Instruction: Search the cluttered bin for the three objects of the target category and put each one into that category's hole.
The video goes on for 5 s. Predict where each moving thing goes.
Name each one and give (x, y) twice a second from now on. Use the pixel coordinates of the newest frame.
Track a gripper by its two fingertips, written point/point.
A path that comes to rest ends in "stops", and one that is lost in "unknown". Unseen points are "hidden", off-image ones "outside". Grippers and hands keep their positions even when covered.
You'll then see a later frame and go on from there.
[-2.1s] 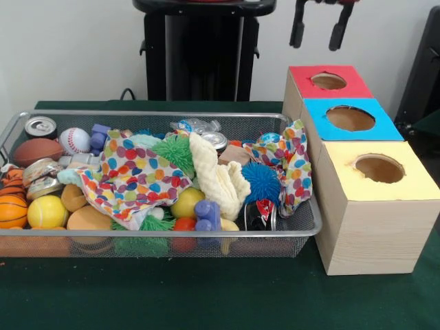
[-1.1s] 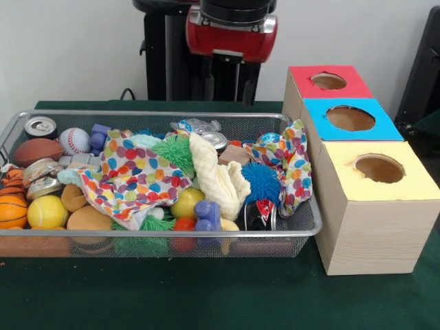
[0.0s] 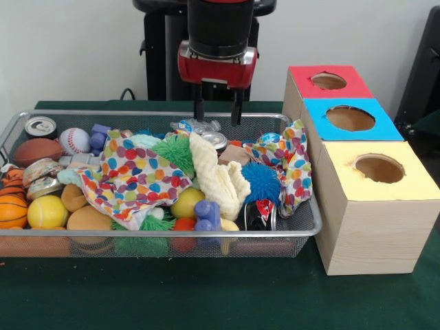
robot gripper: (199, 120)/(236, 124) (197, 138)/(232, 142) (191, 135)/(225, 138) (189, 106)/(223, 108) (196, 101)/(229, 104) (200, 106)/(232, 108) (201, 115)/(232, 117) (183, 118)/(213, 120) (179, 122)/(208, 124) (184, 125)/(213, 126) (185, 125)/(215, 126)

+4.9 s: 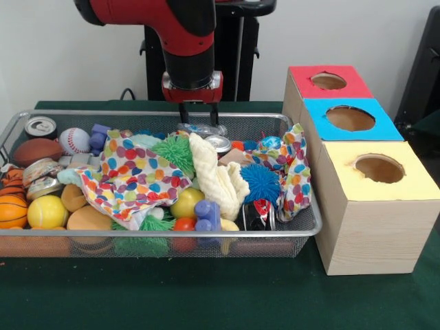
crushed clear plastic bottle: (202, 131) (203, 131) (205, 128) (211, 133) (211, 133) (211, 133) (211, 133) (212, 130) (215, 124) (211, 118) (205, 118)
robot gripper: (185, 125)/(214, 126) (186, 125)/(216, 126) (194, 122)/(223, 122) (198, 106)/(231, 108) (200, 100)/(232, 102) (197, 118)/(229, 122) (208, 125)/(239, 130) (220, 126)/(250, 132) (222, 127)/(251, 133) (215, 129)/(243, 137) (203, 126)/(231, 134)

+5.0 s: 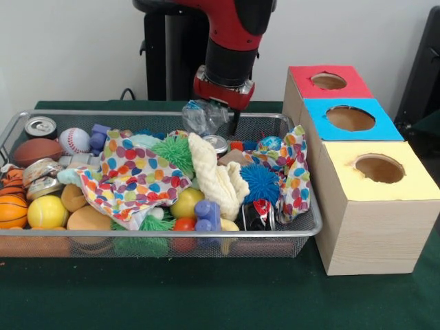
crushed clear plastic bottle: (206, 118) (198, 126) (194, 129) (190, 129) (188, 129) (188, 130) (189, 130) (190, 130) (188, 130) (187, 127) (191, 113)
robot gripper: (203, 126)/(232, 135) (198, 124)/(227, 132) (191, 122)/(220, 131) (187, 122)/(215, 131) (185, 123)/(213, 132) (185, 125)/(213, 134) (186, 126)/(213, 135) (189, 126)/(214, 134) (192, 127)/(210, 132) (194, 124)/(210, 128) (197, 106)/(212, 110)

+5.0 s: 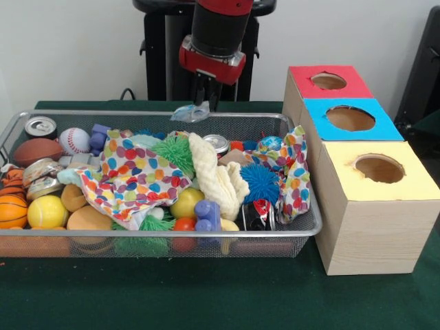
crushed clear plastic bottle: (191, 113) (190, 90) (192, 90) (222, 92) (273, 89) (318, 78) (329, 83) (330, 105) (346, 113) (368, 111) (354, 117)
robot gripper: (197, 106)/(212, 110) (197, 81)/(211, 86) (201, 80)/(212, 84) (230, 80)/(242, 85) (279, 77)/(294, 81) (326, 66)/(339, 70) (338, 71)/(350, 76) (337, 96)/(350, 100) (355, 102)/(368, 106) (377, 100)/(390, 105) (362, 110)/(374, 114)

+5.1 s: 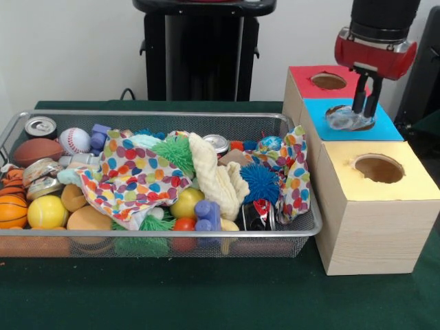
crushed clear plastic bottle: (350, 118) (336, 121) (331, 121) (338, 118) (348, 119) (345, 118) (339, 116) stops
robot gripper: (357, 112)/(368, 116) (339, 121)/(350, 125) (336, 123)/(346, 127) (356, 118)/(366, 122) (378, 113)/(388, 116) (370, 116)/(380, 119) (357, 113)/(366, 117) (371, 84)/(381, 87) (376, 64)/(385, 68) (363, 39)/(373, 42) (334, 34)/(343, 38)

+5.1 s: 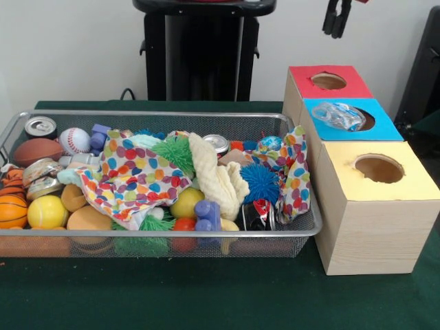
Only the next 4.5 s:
robot gripper: (327, 34)/(337, 37) (310, 51)/(319, 55) (310, 72)/(320, 76) (319, 88)/(329, 92) (327, 112)/(336, 115) (329, 133)/(339, 137) (330, 135)/(339, 139) (324, 100)/(333, 104) (309, 29)/(318, 33) (289, 8)/(298, 11)

